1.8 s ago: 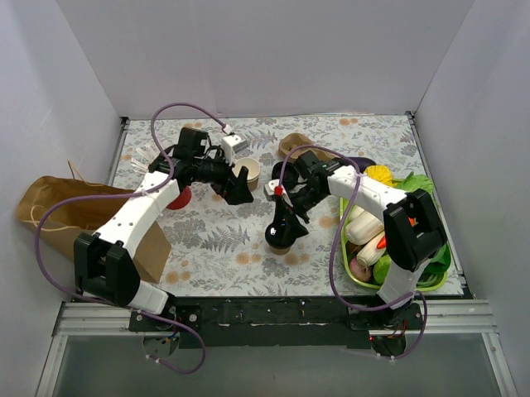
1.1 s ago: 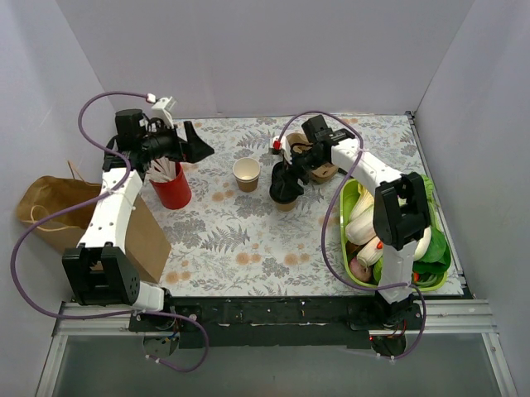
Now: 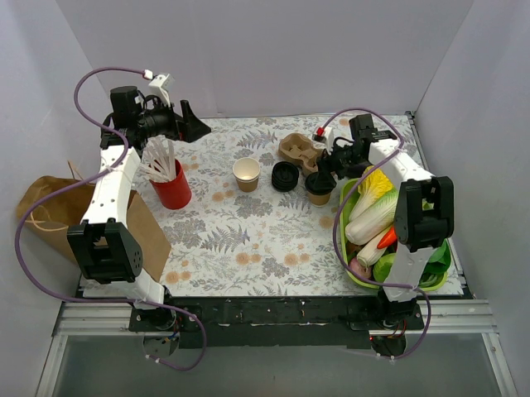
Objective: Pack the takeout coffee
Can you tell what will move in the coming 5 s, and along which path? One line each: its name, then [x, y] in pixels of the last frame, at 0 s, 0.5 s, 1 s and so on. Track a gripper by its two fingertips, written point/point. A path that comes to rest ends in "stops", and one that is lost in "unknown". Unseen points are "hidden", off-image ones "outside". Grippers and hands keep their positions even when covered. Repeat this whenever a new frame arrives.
coffee cup with black lid: [320, 189] [289, 193] [255, 193] [235, 197] [232, 194] [229, 193] [223, 186] [222, 186] [221, 185] [219, 186] [217, 188]
robot's left gripper: [191, 124]/[211, 129] [189, 123]/[210, 128] [190, 120]/[213, 127] [202, 119]/[225, 128] [201, 119]/[224, 128] [200, 119]/[223, 128] [195, 122]/[220, 129] [189, 156]/[214, 153] [213, 168]/[214, 167] [217, 177]/[218, 176] [213, 171]/[214, 171]
robot's right gripper: [313, 186]/[319, 173] [286, 189]/[288, 174] [249, 195]/[249, 179] [233, 198]/[232, 183] [229, 196]/[230, 179] [227, 195]/[229, 177] [219, 191]/[223, 171] [216, 189]/[221, 168] [217, 188]/[223, 169] [216, 188]/[222, 169] [216, 184]/[223, 166]

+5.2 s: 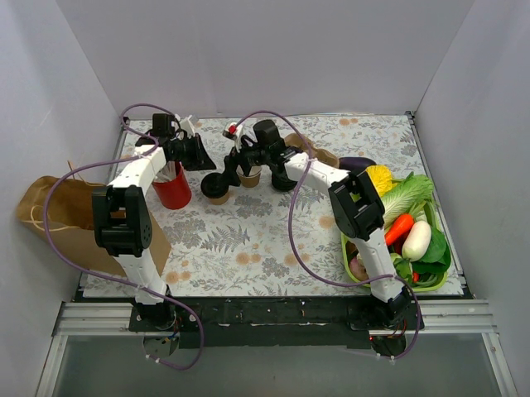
cardboard cup carrier: [310, 154] [308, 157] [308, 157] [308, 157] [308, 157] [308, 157] [309, 154] [310, 142] [310, 140] [310, 139] [296, 138]
cardboard cup carrier: [310, 156] [308, 160] [308, 160] [308, 160] [308, 160] [308, 159] [309, 157] [310, 146] [308, 148] [306, 150] [293, 149]
robot's left gripper: [215, 167]/[216, 167] [215, 148]/[225, 146] [208, 136]/[221, 140] [215, 144]/[229, 151] [214, 147]/[228, 154] [214, 147]/[229, 154] [215, 146]/[229, 153] [216, 145]/[230, 152] stops
robot's right gripper: [218, 181]/[225, 164] [240, 153]/[249, 139] [310, 157]/[318, 149] [310, 156]/[317, 149] [307, 159]/[314, 151] [306, 160]/[313, 153] [307, 158]/[312, 153] [309, 142]/[314, 137] [307, 145]/[311, 141] [308, 142]/[313, 138] [286, 143]/[289, 138]

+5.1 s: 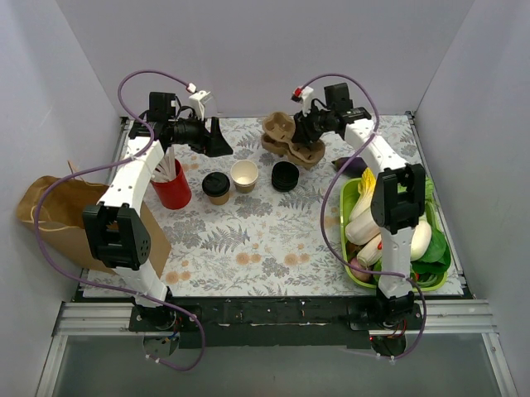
cardboard cup carrier: [293, 137] [322, 124] [314, 114] [314, 143] [312, 174] [311, 199] [310, 222] [309, 218] stops
cardboard cup carrier: [291, 149] [318, 142] [311, 151] stops
green basket of vegetables: [396, 232] [396, 232] [396, 232] [396, 232] [396, 232] [396, 232] [396, 232] [396, 232] [397, 233] [423, 243] [423, 243]
robot's left gripper: [220, 146]/[233, 151] [222, 146]/[234, 151] [234, 141]/[245, 143] [229, 129]/[242, 133] [223, 120]/[239, 125] [232, 125]/[247, 131] [233, 126]/[248, 132] [230, 123]/[245, 128] [227, 122]/[243, 127] [225, 121]/[240, 126] [175, 96]/[203, 108]
robot's right gripper: [293, 139]/[297, 134] [316, 127]/[321, 124] [316, 115]/[322, 112] [314, 136]/[319, 132] [311, 207]/[316, 204] [311, 219]/[316, 216] [306, 220]/[315, 215] [312, 208]/[321, 204] [319, 207]/[329, 204] [341, 217]/[352, 215] [323, 194]/[333, 189]

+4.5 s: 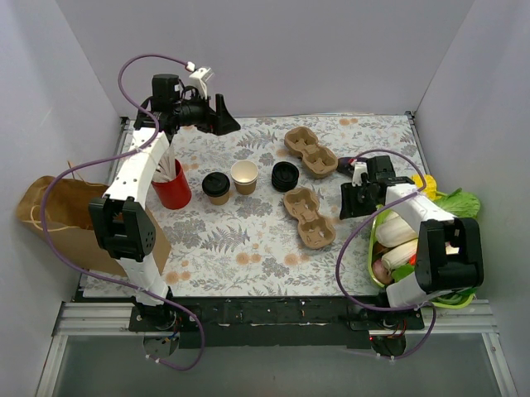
brown paper bag: [94, 228] [94, 228] [94, 228] [94, 228] [94, 228] [94, 228] [94, 228] [94, 231] [135, 219] [174, 213] [183, 214]
robot's left gripper: [225, 121]/[240, 126] [172, 95]/[201, 107] [37, 99]/[90, 105] [31, 75]/[82, 69] [72, 98]/[115, 94] [71, 92]/[115, 92] [81, 96]/[126, 99] [85, 96]/[130, 101] [118, 102]/[152, 122] [138, 125]/[164, 153] [138, 119]/[161, 152]
robot's right gripper: [340, 216]/[351, 215] [323, 194]/[333, 189] [307, 178]/[316, 172] [207, 152]/[213, 135] [144, 165]/[151, 149] [138, 180]/[143, 167] [138, 205]/[140, 193] [138, 199]/[138, 199] [188, 190]/[188, 190] [223, 191]/[223, 191] [235, 194]/[235, 194]

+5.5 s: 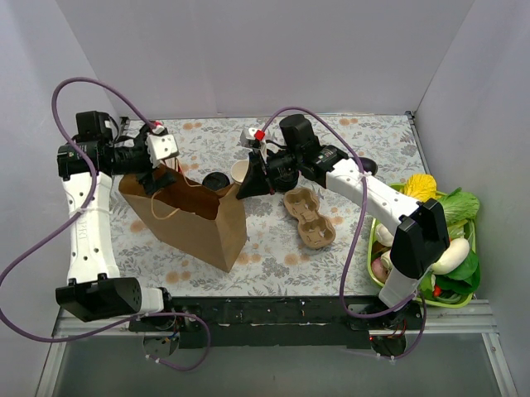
coffee cup with black lid: [216, 188] [216, 188] [216, 188] [216, 188] [216, 188] [216, 188] [216, 188] [212, 177] [198, 164] [192, 166] [193, 165]
brown paper bag: [185, 216] [187, 218] [186, 220] [187, 215] [187, 219] [187, 221] [184, 218] [185, 226] [195, 226] [192, 234] [191, 234]
robot's left gripper: [166, 148]/[176, 180] [171, 166]/[175, 188] [169, 178]/[171, 185] [160, 166]/[170, 184] [164, 165]/[171, 193] [174, 165]/[176, 187] [178, 184]/[179, 186] [164, 197]/[165, 199] [174, 206]/[176, 208] [180, 207]/[182, 209] [180, 207]/[181, 209]
robot's right gripper: [236, 195]/[236, 195] [236, 194]/[236, 194] [236, 192]/[236, 192] [233, 195]/[233, 195] [233, 196]/[233, 196] [234, 196]/[234, 196] [233, 193]/[233, 192] [301, 182]/[305, 177] [319, 222]/[323, 218] [310, 222]/[317, 217] [305, 221]/[314, 215]

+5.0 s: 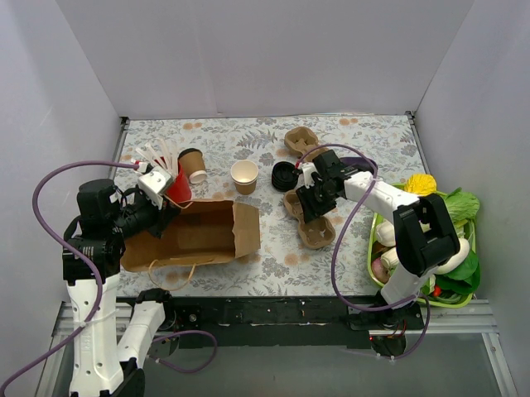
coffee cup with black lid: [193, 165] [200, 163] [206, 161] [202, 163] [197, 164] [194, 165] [196, 164] stops
cardboard cup carrier: [309, 218] [308, 218] [311, 224] [313, 223] [313, 222] [313, 222] [313, 222] [313, 220] [311, 197] [279, 164] [242, 134]
brown paper bag: [191, 234] [191, 234] [193, 237] [199, 226] [202, 228] [203, 233] [204, 234] [205, 234] [213, 227] [215, 213] [218, 204]
robot's left gripper: [180, 207]/[181, 209] [179, 207]/[181, 208] [185, 210]/[186, 211] [185, 201]/[187, 202] [183, 202]/[184, 203] [183, 206]/[185, 207] [183, 206]/[184, 207] [183, 206]/[184, 207] [183, 193]/[196, 204] [178, 170]/[195, 186] [169, 137]/[190, 153]
robot's right gripper: [305, 221]/[314, 215] [305, 220]/[310, 217] [312, 210]/[313, 210] [308, 194]/[310, 191] [310, 224]/[319, 213] [311, 225]/[318, 217] [310, 226]/[317, 219] [311, 225]/[317, 220] [311, 203]/[316, 196] [283, 142]/[287, 132] [230, 128]/[232, 117]

